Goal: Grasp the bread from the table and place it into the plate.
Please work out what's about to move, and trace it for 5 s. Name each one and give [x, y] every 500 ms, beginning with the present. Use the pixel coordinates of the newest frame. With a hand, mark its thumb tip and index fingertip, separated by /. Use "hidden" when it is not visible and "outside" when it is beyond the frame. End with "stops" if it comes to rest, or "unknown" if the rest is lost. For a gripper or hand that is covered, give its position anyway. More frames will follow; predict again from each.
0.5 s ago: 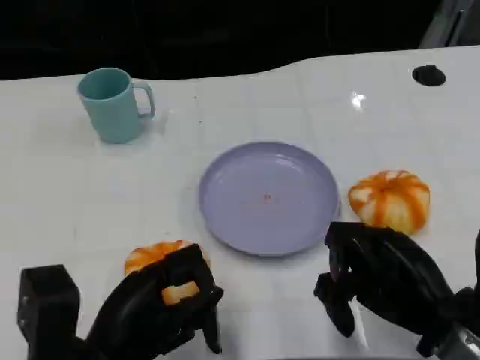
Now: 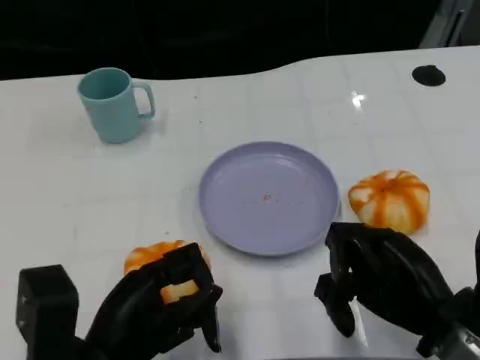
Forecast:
orange-striped round bread: [167, 272] [167, 272] [167, 272] [168, 272] [168, 272] [170, 267] [166, 260] [155, 258] [155, 223] [193, 174] [249, 160]
left black robot hand: [217, 350]/[209, 293] [217, 328]/[217, 261] [216, 306]/[225, 228] [203, 299]/[210, 230] [187, 296]/[189, 242] [175, 288]/[177, 245] [169, 281]/[171, 242] [167, 281]/[160, 245] [167, 250]/[155, 211] [203, 203]/[195, 159] [254, 187]/[252, 146]

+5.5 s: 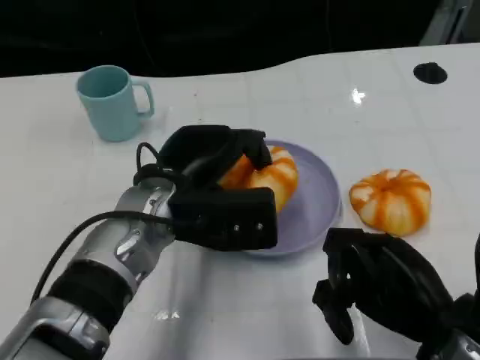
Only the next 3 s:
orange-striped round bread: [257, 181] [271, 191] [271, 197] [270, 204] stops
left black robot hand: [255, 196]/[265, 164] [247, 205]/[261, 147] [236, 234]/[246, 184] [224, 263]/[230, 221] [216, 312]/[207, 261] [219, 342]/[207, 285] [223, 352]/[210, 294]

